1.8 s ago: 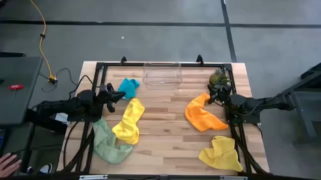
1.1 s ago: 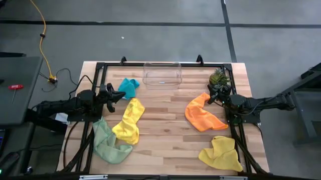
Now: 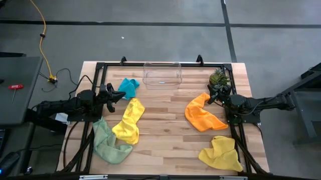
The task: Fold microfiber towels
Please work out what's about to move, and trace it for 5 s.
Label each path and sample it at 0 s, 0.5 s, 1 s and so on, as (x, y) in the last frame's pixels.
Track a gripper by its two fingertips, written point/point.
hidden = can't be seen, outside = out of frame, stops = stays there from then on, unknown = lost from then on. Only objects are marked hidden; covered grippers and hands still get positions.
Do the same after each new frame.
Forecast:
robot's left gripper: (126, 94)/(126, 94) (126, 94)/(126, 94) (126, 94)/(126, 94) (126, 94)/(126, 94) (126, 94)/(126, 94) (126, 94)/(126, 94) (125, 92)/(125, 92) (121, 88)/(121, 88) (130, 89)/(130, 89) (134, 90)/(134, 90) (134, 90)/(134, 90)
robot's right gripper: (207, 85)/(207, 85) (207, 85)/(207, 85) (207, 85)/(207, 85) (208, 83)/(208, 83) (208, 80)/(208, 80) (205, 80)/(205, 80) (206, 95)/(210, 94) (209, 98)/(215, 96) (211, 99)/(217, 96) (210, 98)/(215, 94) (204, 98)/(209, 95)

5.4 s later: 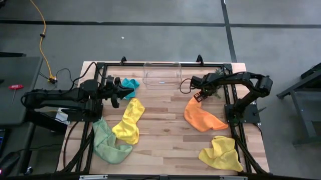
robot's right gripper: (206, 96)/(208, 94) (205, 95)/(208, 94) (203, 90)/(208, 91) (205, 89)/(209, 92) (203, 90)/(207, 93) (201, 90)/(205, 93) (204, 90)/(205, 92) stops

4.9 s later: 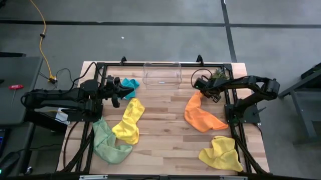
orange microfiber towel: (201, 114) (198, 113) (187, 105) (171, 110) (168, 118) (168, 118) (168, 118) (168, 118) (168, 118) (166, 107) (170, 99)
robot's left gripper: (134, 90)/(134, 90) (134, 88)/(134, 88) (137, 84)/(137, 84) (151, 97)/(151, 97) (154, 114)/(154, 114) (150, 105)/(153, 109) (150, 102)/(153, 106) (151, 104)/(154, 108) (150, 105)/(151, 106) (150, 98)/(150, 98) (147, 78)/(147, 78)
robot's right gripper: (204, 93)/(204, 93) (192, 85)/(192, 85) (177, 86)/(177, 86) (176, 111)/(176, 111) (178, 123)/(178, 123) (178, 123)/(178, 123) (178, 123)/(178, 123) (177, 122)/(177, 122) (177, 122)/(177, 122) (183, 109)/(183, 109) (195, 90)/(195, 90)

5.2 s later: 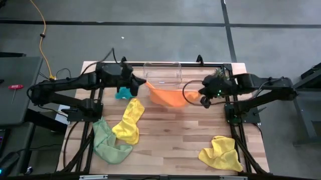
orange microfiber towel: (172, 96) (172, 103) (172, 87) (170, 96) (168, 105) (173, 91) (172, 99) (171, 108) (172, 112) (173, 110) (175, 109)
robot's left gripper: (146, 82)/(146, 82) (148, 95)/(148, 95) (140, 74)/(140, 74) (138, 91)/(138, 91) (137, 111)/(137, 111) (140, 77)/(140, 77) (138, 101)/(138, 101) (139, 123)/(139, 123) (143, 105)/(143, 105) (146, 102)/(146, 102) (145, 99)/(145, 99)
robot's right gripper: (199, 93)/(199, 93) (200, 97)/(200, 97) (206, 79)/(206, 79) (203, 99)/(203, 99) (199, 118)/(199, 118) (210, 81)/(210, 81) (204, 104)/(204, 104) (200, 132)/(200, 132) (202, 114)/(202, 114) (204, 102)/(204, 102) (203, 102)/(203, 102)

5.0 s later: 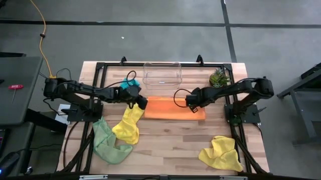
robot's left gripper: (145, 99)/(145, 99) (145, 97)/(145, 97) (145, 97)/(145, 97) (143, 91)/(146, 93) (141, 83)/(143, 87) (140, 85)/(140, 89) stops
robot's right gripper: (203, 102)/(203, 102) (203, 102)/(203, 102) (203, 102)/(206, 100) (204, 103)/(209, 99) (205, 104)/(210, 103) (201, 102)/(206, 101) (199, 105)/(204, 104) (197, 104)/(202, 103) (200, 103)/(206, 103) (200, 107)/(206, 106) (199, 109)/(202, 108)

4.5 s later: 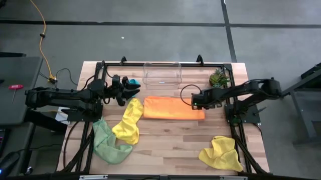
orange microfiber towel: (174, 109) (179, 108) (184, 107) (187, 107) (180, 107) (175, 106) (171, 106) (169, 106) stops
robot's right gripper: (200, 107)/(206, 106) (199, 109)/(202, 108) (215, 105)/(215, 105) (208, 98)/(208, 98) (190, 95)/(190, 95) (175, 98)/(175, 98) (169, 98)/(169, 98) (165, 97)/(165, 97) (160, 102)/(160, 102) (159, 102)/(161, 103) (153, 101)/(157, 103)

